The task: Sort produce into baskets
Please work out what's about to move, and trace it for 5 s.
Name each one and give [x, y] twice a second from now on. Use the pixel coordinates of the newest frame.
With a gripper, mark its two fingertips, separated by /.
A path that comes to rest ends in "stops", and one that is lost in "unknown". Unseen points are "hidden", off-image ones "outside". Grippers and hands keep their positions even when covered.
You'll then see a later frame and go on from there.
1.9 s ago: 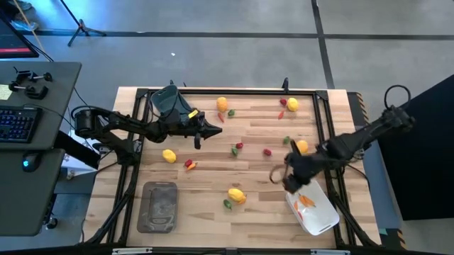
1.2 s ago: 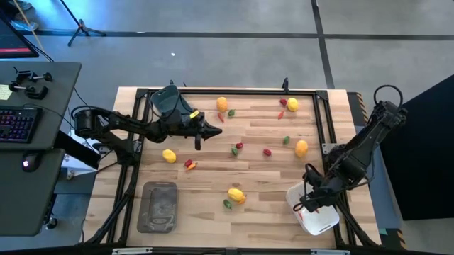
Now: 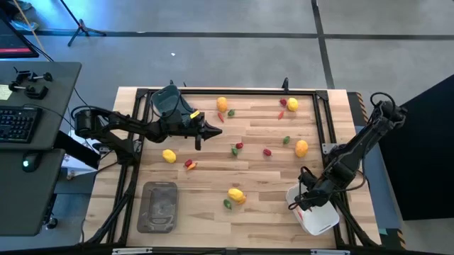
red chili pepper: [309, 207] [302, 209] stops
robot's left gripper: [222, 132]/[222, 132] [222, 132]/[222, 132] [221, 133]/[221, 133] [220, 141]/[220, 141] stops
robot's right gripper: [306, 205]/[306, 205] [306, 202]/[309, 200] [312, 201]/[317, 196] [300, 181]/[306, 177] [280, 158]/[286, 155] [280, 130]/[287, 130] [284, 119]/[293, 121] [281, 116]/[290, 118] [281, 114]/[288, 117] [281, 116]/[281, 116] [274, 121]/[274, 121]

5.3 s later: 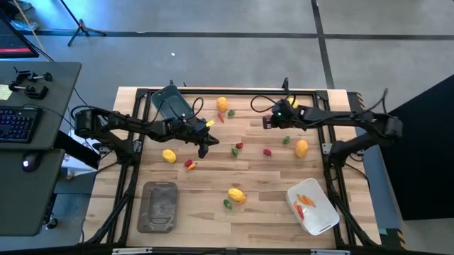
red chili pepper: hidden hidden hidden [277, 161] [288, 178] hidden [310, 203] [304, 203] [303, 203] [301, 200] [301, 200]
robot's left gripper: [219, 142]/[219, 142] [218, 143]/[218, 143] [218, 143]/[218, 143] [218, 143]/[218, 143] [218, 143]/[218, 143] [218, 142]/[218, 142] [215, 146]/[215, 146] [196, 157]/[196, 157] [192, 167]/[193, 169] [194, 162]/[194, 165] [194, 164]/[194, 165]
robot's right gripper: [270, 120]/[272, 120] [269, 119]/[275, 118] [268, 121]/[268, 121] [273, 146]/[273, 146] [298, 189]/[298, 189] [313, 203]/[313, 203] [308, 203]/[311, 202] [303, 198]/[309, 194] [296, 189]/[301, 184] [294, 185]/[299, 180] [294, 185]/[299, 181]

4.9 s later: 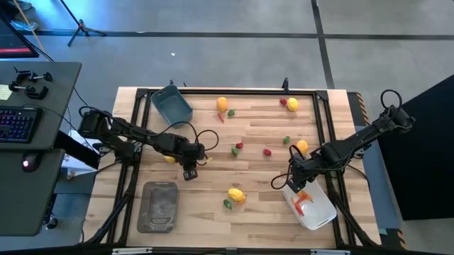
robot's left gripper: [193, 163]/[194, 166] [204, 158]/[204, 158] [238, 127]/[238, 127] [236, 117]/[236, 117] [235, 118]/[235, 118] [235, 118]/[235, 118] [236, 118]/[236, 118] [236, 117]/[235, 120] [233, 112]/[232, 116] [234, 114]/[232, 117] [232, 121]/[231, 123]
robot's right gripper: [294, 185]/[299, 180] [294, 188]/[299, 184] [263, 162]/[266, 156] [238, 136]/[241, 130] [232, 133]/[234, 127] [233, 131]/[234, 126] [233, 127]/[233, 126] [233, 128]/[233, 128] [244, 136]/[244, 136] [292, 178]/[292, 178] [308, 198]/[308, 198]

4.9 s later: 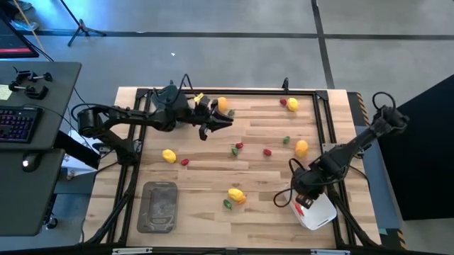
robot's left gripper: [233, 120]/[232, 123] [230, 125]/[230, 126] [225, 131]/[225, 131] [218, 139]/[218, 139] [215, 140]/[215, 140] [216, 147]/[216, 147] [216, 154]/[216, 154] [217, 152]/[217, 152] [217, 152]/[217, 152] [216, 153]/[216, 153] [216, 146]/[216, 146]
robot's right gripper: [310, 198]/[310, 198] [309, 199]/[310, 197] [295, 188]/[300, 181] [265, 181]/[269, 175] [251, 186]/[256, 179] [249, 204]/[249, 193] [244, 203]/[243, 195] [245, 205]/[245, 204] [268, 205]/[268, 205] [309, 195]/[309, 195] [306, 199]/[306, 199]

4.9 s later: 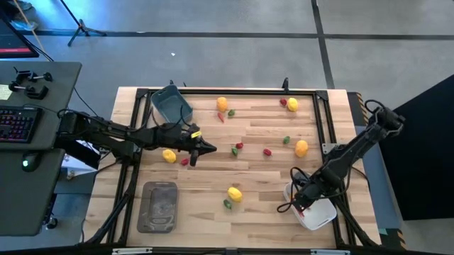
red chili pepper: [221, 117] [221, 117] hidden hidden hidden hidden hidden hidden hidden hidden [230, 137]
robot's left gripper: [216, 149]/[216, 149] [211, 128]/[211, 128] [212, 123]/[212, 123] [218, 121]/[217, 123] [221, 118]/[219, 122] [220, 118]/[219, 122] [220, 113]/[219, 117] [220, 116]/[219, 120] [219, 119]/[219, 119] [221, 127]/[220, 127] [228, 136]/[228, 136]
robot's right gripper: [305, 200]/[305, 200] [304, 202]/[308, 198] [301, 204]/[306, 199] [297, 205]/[302, 201] [294, 204]/[300, 200] [293, 204]/[299, 201] [292, 204]/[298, 200] [292, 204]/[298, 200] [291, 205]/[297, 201] [288, 205]/[293, 201] [264, 176]/[268, 172]

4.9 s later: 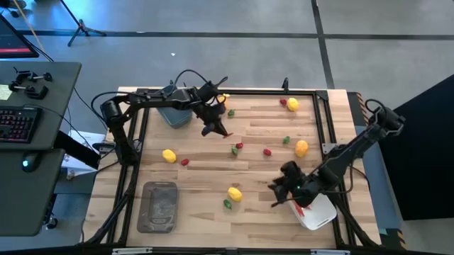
red chili pepper: [228, 135] [238, 144] [245, 149] [248, 149] [256, 149] [285, 169] hidden hidden hidden hidden [319, 204]
robot's left gripper: [226, 135]/[226, 135] [238, 144]/[238, 144] [244, 148]/[244, 148] [246, 147]/[246, 147] [251, 140]/[250, 142] [253, 136]/[251, 139] [254, 128]/[253, 131] [249, 131]/[249, 131] [237, 137]/[237, 137] [227, 148]/[227, 148] [216, 159]/[216, 159]
robot's right gripper: [268, 184]/[272, 180] [251, 151]/[255, 148] [246, 145]/[250, 141] [247, 143]/[248, 142] [256, 142]/[256, 142] [283, 164]/[283, 164] [305, 186]/[305, 186] [313, 191]/[313, 191] [316, 191]/[316, 191] [313, 191]/[313, 191] [310, 197]/[313, 191]

